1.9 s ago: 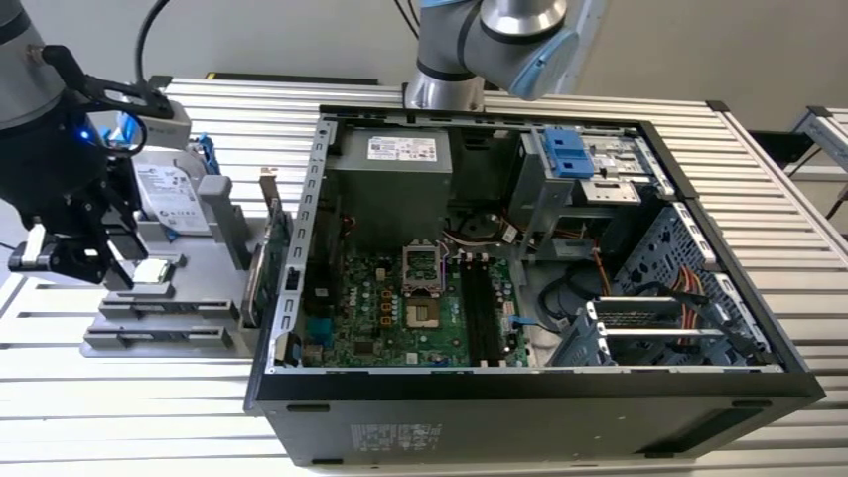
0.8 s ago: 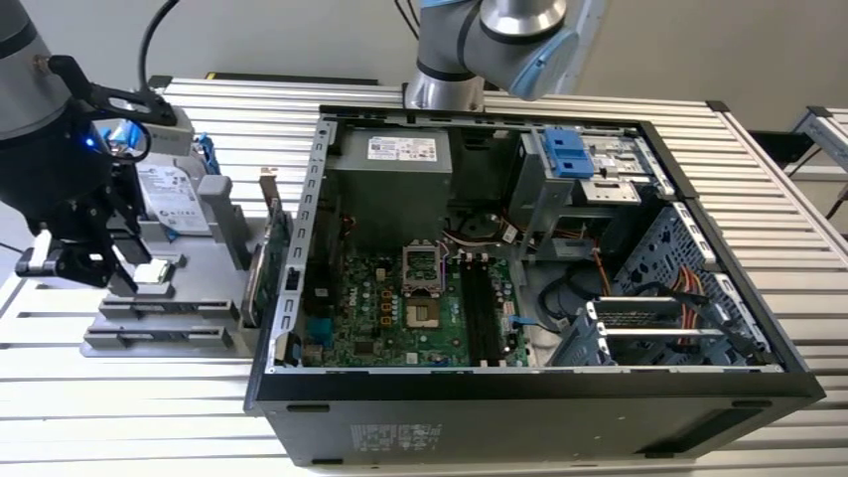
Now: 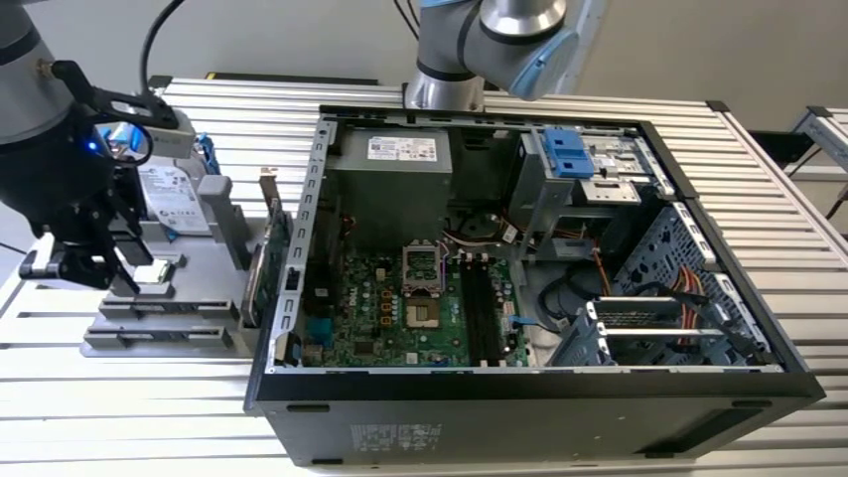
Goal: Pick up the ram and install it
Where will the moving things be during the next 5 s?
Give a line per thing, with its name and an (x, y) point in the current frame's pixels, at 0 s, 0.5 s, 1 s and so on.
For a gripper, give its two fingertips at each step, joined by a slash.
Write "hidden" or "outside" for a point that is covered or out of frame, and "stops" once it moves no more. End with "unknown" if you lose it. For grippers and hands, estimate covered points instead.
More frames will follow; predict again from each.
gripper: (146, 235)/(111, 309) (146, 236)/(112, 309) (147, 237)/(113, 310) (148, 239)/(114, 312) (149, 240)/(115, 313) (149, 242)/(116, 315) (151, 244)/(119, 317) (153, 247)/(121, 319) stops

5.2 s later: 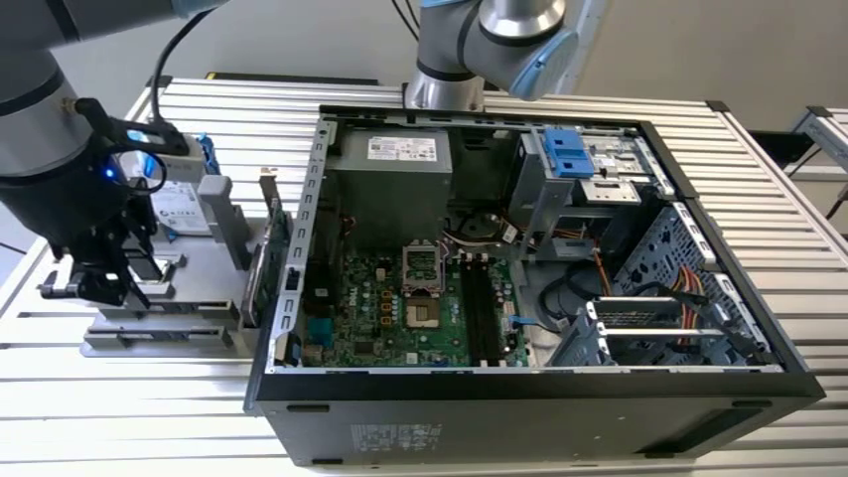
gripper: (155, 251)/(124, 323) (157, 254)/(126, 325) (158, 257)/(128, 328) (160, 260)/(131, 331) (161, 265)/(133, 337) (162, 271)/(134, 343) (162, 277)/(134, 350) (163, 281)/(136, 354) (165, 284)/(139, 356) (166, 288)/(142, 360) (169, 291)/(145, 362)

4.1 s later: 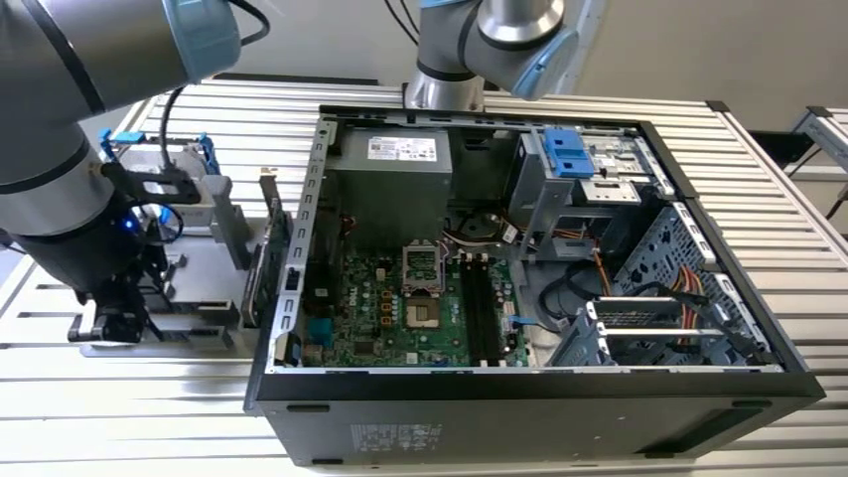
gripper: (165, 285)/(140, 357) (167, 288)/(143, 360) (169, 292)/(145, 363) (169, 294)/(146, 365) (170, 296)/(147, 367) (170, 297)/(147, 368) (170, 297)/(147, 368) (171, 297)/(147, 368) (164, 336)/(164, 336) stops

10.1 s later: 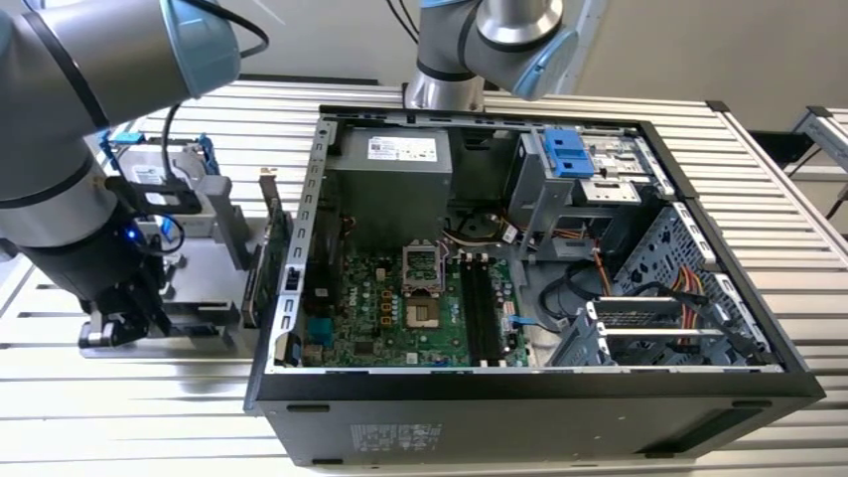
RAM stick: (148, 330) (147, 329) (147, 327) (145, 325) (144, 322) (142, 319) (141, 316) (139, 313) stops
gripper: (159, 331)/(159, 331) (159, 330)/(159, 330) (157, 329)/(157, 329) (155, 327)/(155, 327) (153, 324)/(153, 324) (150, 321)/(150, 321) (149, 319)/(149, 319) (147, 317)/(147, 317) (145, 313)/(145, 313) stops

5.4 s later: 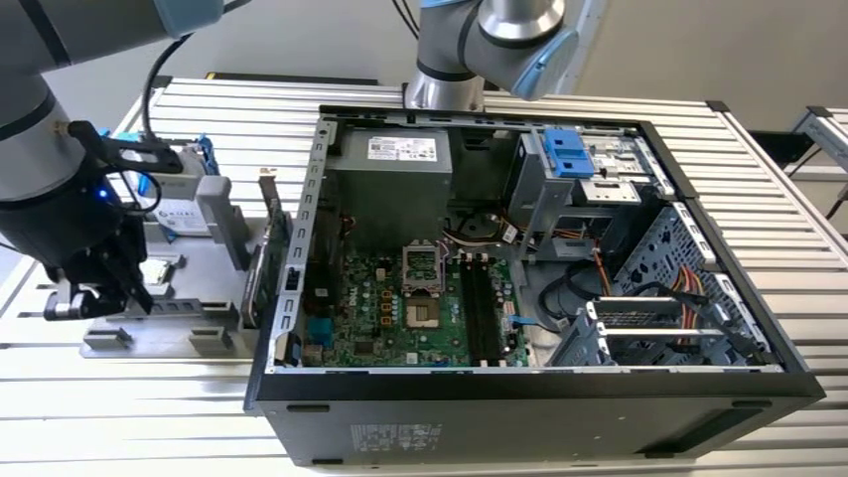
RAM stick: (134, 307) (133, 306) (132, 304) (131, 303) (130, 302) (129, 300) (126, 298) (124, 295) (122, 292) stops
gripper: (141, 308)/(141, 308) (140, 307)/(140, 307) (139, 306)/(139, 306) (138, 305)/(138, 305) (137, 303)/(137, 303) (136, 302)/(136, 302) (133, 299)/(133, 299) (130, 295)/(130, 295) (128, 291)/(128, 291) (125, 288)/(125, 288) (123, 286)/(123, 286)

